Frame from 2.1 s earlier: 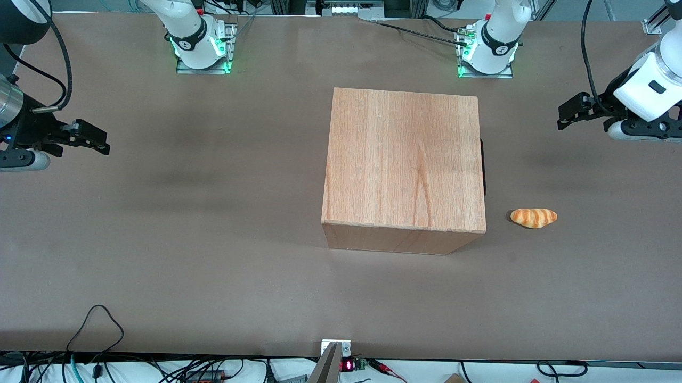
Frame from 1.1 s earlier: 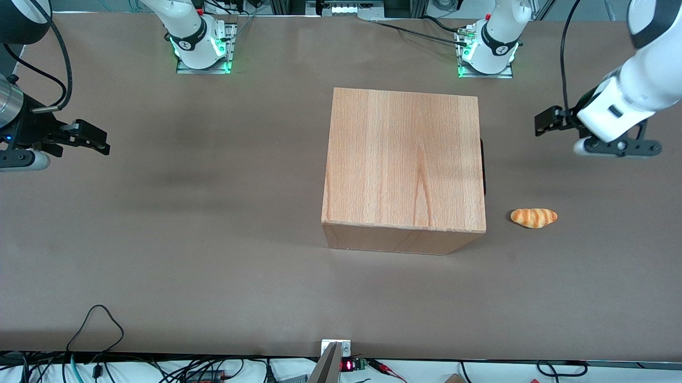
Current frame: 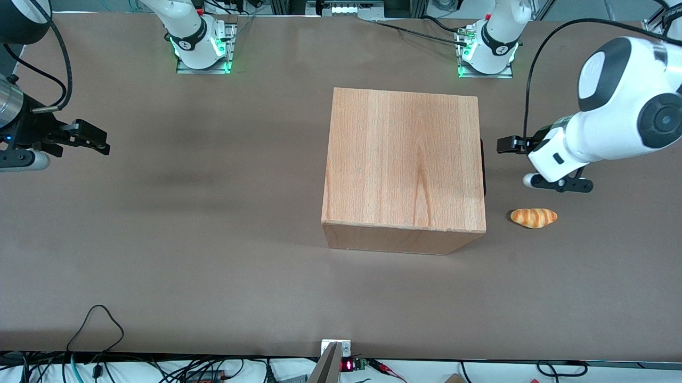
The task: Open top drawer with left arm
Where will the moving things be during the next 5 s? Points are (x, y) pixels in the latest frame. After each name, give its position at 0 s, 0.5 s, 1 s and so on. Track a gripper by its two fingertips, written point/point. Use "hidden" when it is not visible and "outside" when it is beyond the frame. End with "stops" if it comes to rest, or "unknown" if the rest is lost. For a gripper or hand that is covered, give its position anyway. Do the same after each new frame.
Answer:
wooden top drawer with black handle: (423, 172) (423, 172) (423, 172) (423, 172) (423, 172) (424, 172) (426, 172) (433, 172) (456, 174) (470, 175) (475, 175)
gripper: (500, 149)/(535, 153) (487, 154)/(519, 157) (483, 161)/(514, 163) (481, 164)/(512, 166) (480, 166)/(510, 168) (479, 169)/(508, 170) (480, 171)/(509, 172) (486, 174)/(514, 174) (511, 186)/(539, 183) (525, 187)/(553, 183) (530, 187)/(559, 183)

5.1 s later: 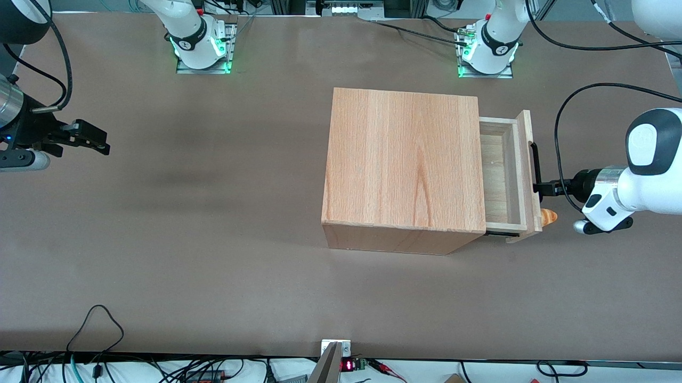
wooden top drawer with black handle: (475, 176) (483, 176) (499, 176) (517, 178) (522, 179) stops
gripper: (530, 187)/(559, 183) (538, 188)/(567, 184) (552, 190)/(581, 186) (571, 194)/(599, 190) (577, 194)/(605, 190) (577, 195)/(605, 191) (578, 195)/(607, 194) (586, 200)/(616, 199) (594, 202)/(626, 202) (603, 197)/(635, 197) (612, 189)/(648, 190)

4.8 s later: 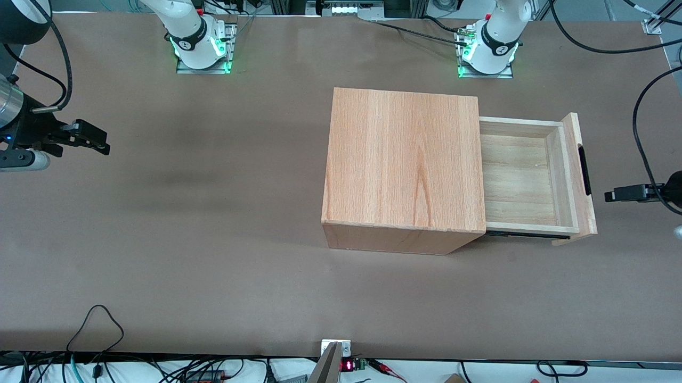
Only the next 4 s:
gripper: (607, 197)/(641, 198) (601, 180)/(638, 182) (569, 178)/(607, 178) (574, 173)/(613, 165) (564, 161)/(605, 157) (566, 156)/(608, 158) (570, 141)/(612, 143) stops

